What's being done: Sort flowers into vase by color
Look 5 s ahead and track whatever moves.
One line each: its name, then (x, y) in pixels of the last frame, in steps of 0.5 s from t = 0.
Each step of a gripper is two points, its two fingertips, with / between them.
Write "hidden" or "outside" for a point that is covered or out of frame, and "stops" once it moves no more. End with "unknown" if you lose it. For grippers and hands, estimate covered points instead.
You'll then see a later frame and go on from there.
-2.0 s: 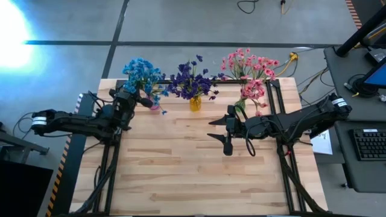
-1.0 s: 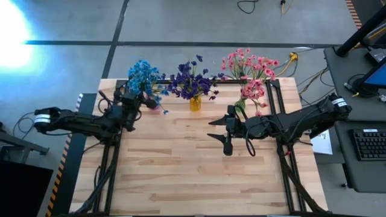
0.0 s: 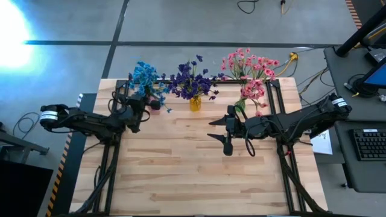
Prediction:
robot's left gripper: (146, 87)/(146, 87) (147, 88)/(147, 88) (147, 88)/(150, 89) (145, 89)/(153, 90) (146, 90)/(155, 92) (141, 90)/(150, 91) (141, 96)/(150, 98) (144, 103)/(153, 107) (148, 124)/(155, 132) (142, 146)/(145, 156) (154, 159)/(153, 165)
robot's right gripper: (207, 133)/(208, 124) (207, 133)/(208, 124) (207, 133)/(208, 124) (207, 133)/(208, 124) (207, 133)/(208, 124) (207, 133)/(209, 124) (207, 133)/(209, 124) (208, 133)/(209, 124) (224, 141)/(224, 131) (244, 155)/(241, 146) (248, 172)/(243, 164)

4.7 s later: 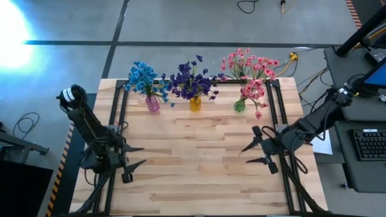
robot's left gripper: (144, 149)/(146, 160) (158, 162)/(158, 163) (164, 151)/(164, 151) (165, 144)/(165, 144) (159, 136)/(159, 136) (154, 133)/(154, 133) (148, 128)/(148, 128) (146, 114)/(146, 114) stops
robot's right gripper: (246, 161)/(242, 151) (246, 171)/(242, 164) (234, 154)/(232, 148) (227, 141)/(226, 137) (232, 135)/(231, 133) (239, 134)/(239, 132) (247, 133)/(246, 131) (244, 127)/(244, 125) stops

